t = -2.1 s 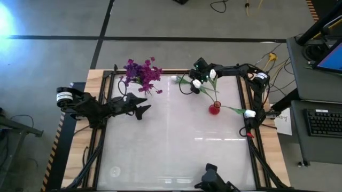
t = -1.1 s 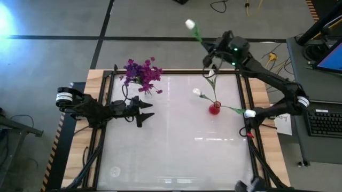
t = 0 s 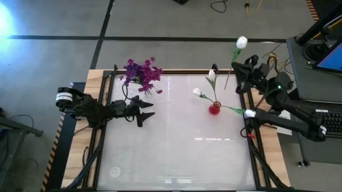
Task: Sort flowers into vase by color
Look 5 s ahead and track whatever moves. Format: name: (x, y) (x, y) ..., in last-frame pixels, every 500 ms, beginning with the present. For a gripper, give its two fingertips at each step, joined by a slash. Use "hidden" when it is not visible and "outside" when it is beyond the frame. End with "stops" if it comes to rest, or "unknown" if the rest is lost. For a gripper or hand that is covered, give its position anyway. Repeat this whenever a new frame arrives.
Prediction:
white tulip: (235, 57) (229, 69) (223, 76) (219, 81) (215, 84) (212, 85) stops
robot's left gripper: (154, 105)/(155, 113) (154, 105)/(155, 113) (154, 105)/(155, 113) (154, 105)/(155, 113) (154, 105)/(155, 113) (155, 110)/(155, 118) (158, 111)/(158, 120) (142, 108)/(141, 118) (137, 108)/(136, 118) (134, 114)/(134, 115) (134, 115)/(134, 115)
robot's right gripper: (230, 62)/(230, 62) (224, 74)/(224, 74) (219, 80)/(219, 80) (217, 84)/(217, 84) (216, 85)/(217, 83) (217, 85)/(219, 79) (222, 86)/(222, 78) (226, 89)/(226, 82) (229, 93)/(230, 87) (231, 94)/(231, 89) (229, 96)/(230, 91)

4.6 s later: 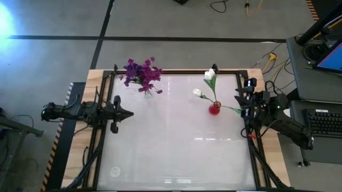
robot's right gripper: (231, 95)/(231, 89) (228, 96)/(228, 91) (242, 96)/(241, 91) (266, 111)/(264, 106) (263, 116)/(261, 114) (262, 125)/(259, 123) (259, 130)/(256, 128) (273, 147)/(270, 146) (276, 156)/(274, 156) (268, 158)/(266, 158) (264, 157)/(264, 157)

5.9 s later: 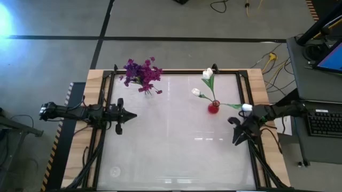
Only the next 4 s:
white tulip: (237, 106) (238, 102) (239, 100) stops
robot's right gripper: (236, 146)/(234, 145) (226, 137)/(224, 135) (219, 126)/(218, 124) (218, 122)/(217, 120) stops

